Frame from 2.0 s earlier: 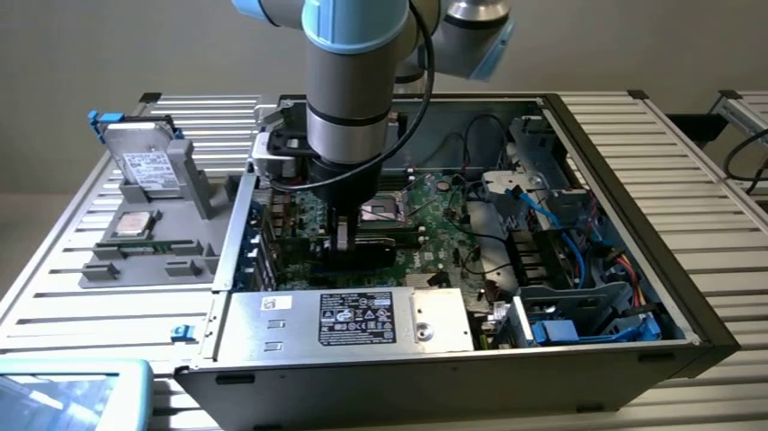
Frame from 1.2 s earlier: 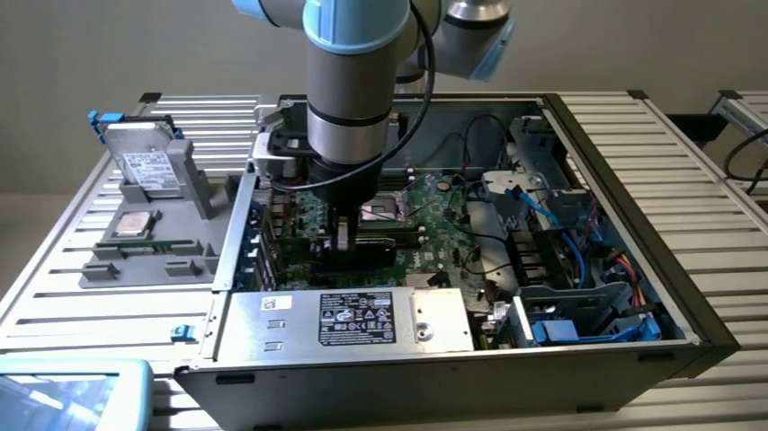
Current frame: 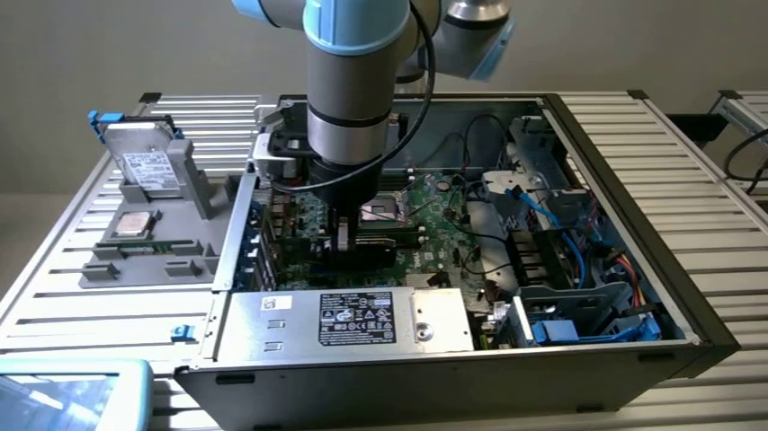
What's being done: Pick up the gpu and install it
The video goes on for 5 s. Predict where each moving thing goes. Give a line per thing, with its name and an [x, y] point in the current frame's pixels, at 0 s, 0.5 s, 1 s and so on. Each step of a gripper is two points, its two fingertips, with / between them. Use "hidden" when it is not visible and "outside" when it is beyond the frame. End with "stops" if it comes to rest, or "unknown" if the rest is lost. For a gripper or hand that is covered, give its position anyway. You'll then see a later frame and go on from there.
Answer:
gripper: [340, 251]/[340, 262] [340, 251]/[340, 263] [340, 246]/[340, 266] [340, 242]/[340, 262] [340, 235]/[339, 254] [339, 225]/[338, 245] [338, 219]/[338, 239] [338, 218]/[338, 238] [338, 217]/[338, 237] [338, 219]/[337, 232] [339, 225]/[339, 226]

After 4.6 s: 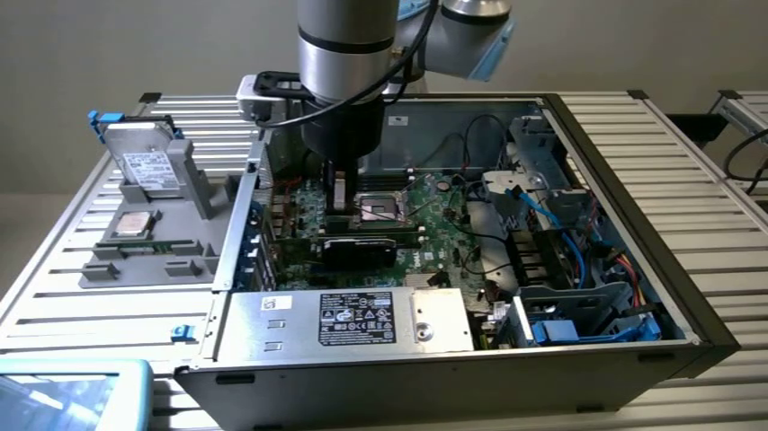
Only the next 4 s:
gripper: [338, 221]/[338, 230] [339, 225]/[339, 226] [335, 226]/[335, 227] [329, 228]/[329, 229] [326, 231]/[326, 232] [326, 232]/[326, 234] stops

